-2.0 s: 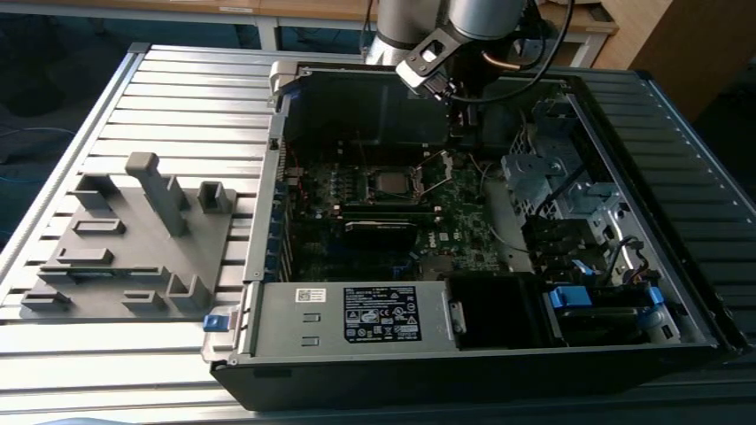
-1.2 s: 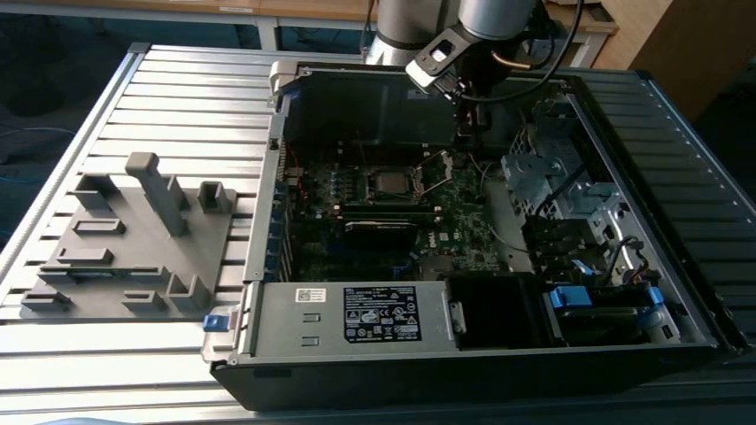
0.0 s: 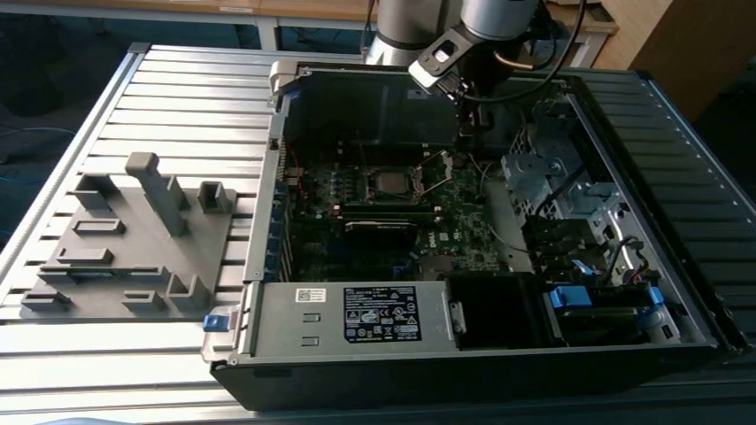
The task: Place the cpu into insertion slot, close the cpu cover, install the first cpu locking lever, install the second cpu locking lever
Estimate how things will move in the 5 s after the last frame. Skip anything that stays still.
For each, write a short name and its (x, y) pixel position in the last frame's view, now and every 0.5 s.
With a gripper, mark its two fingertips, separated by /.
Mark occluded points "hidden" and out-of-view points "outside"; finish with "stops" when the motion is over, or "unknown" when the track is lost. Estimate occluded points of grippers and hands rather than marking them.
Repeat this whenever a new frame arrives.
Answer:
gripper: (461, 146)/(461, 145) (462, 148)/(462, 148) (462, 152)/(462, 152) (463, 156)/(463, 156) (463, 160)/(463, 160) (463, 164)/(462, 164) (462, 168)/(462, 168) (462, 170)/(462, 170) (462, 170)/(462, 170) (459, 170)/(459, 170) (451, 170)/(451, 170)

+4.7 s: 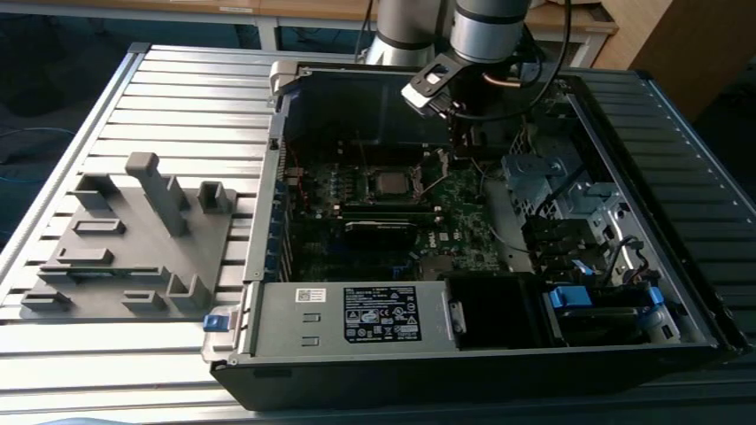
metal CPU socket cover: (431, 171) (426, 169) (421, 168) (414, 168) (407, 172) (399, 178) (393, 183) stops
gripper: (456, 170)/(456, 170) (447, 170)/(447, 170) (436, 170)/(436, 169) (425, 170)/(425, 169) (413, 170)/(413, 169) (400, 170)/(400, 170) (398, 170)/(398, 170) (398, 170)/(398, 170) (398, 170)/(398, 170) stops

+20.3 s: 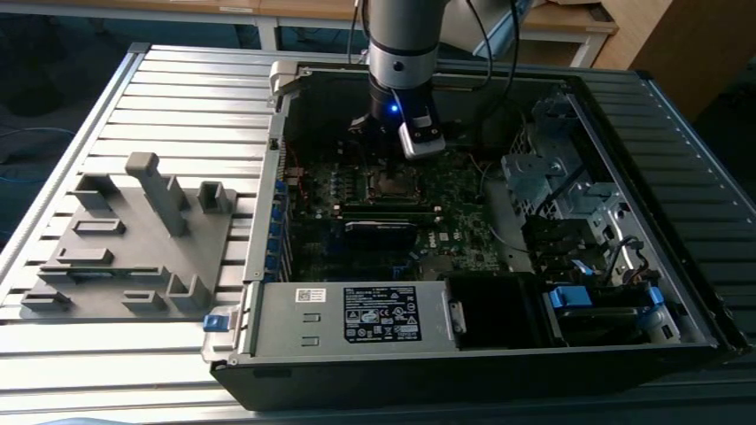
gripper: (393, 178)/(393, 178) (387, 180)/(386, 180) (382, 181)/(381, 181) (377, 185)/(377, 185) (377, 185)/(377, 185) (376, 186)/(376, 186) (376, 186)/(376, 186) (376, 187)/(376, 187) (377, 184)/(376, 184) (377, 181)/(377, 180) (377, 178)/(377, 178)

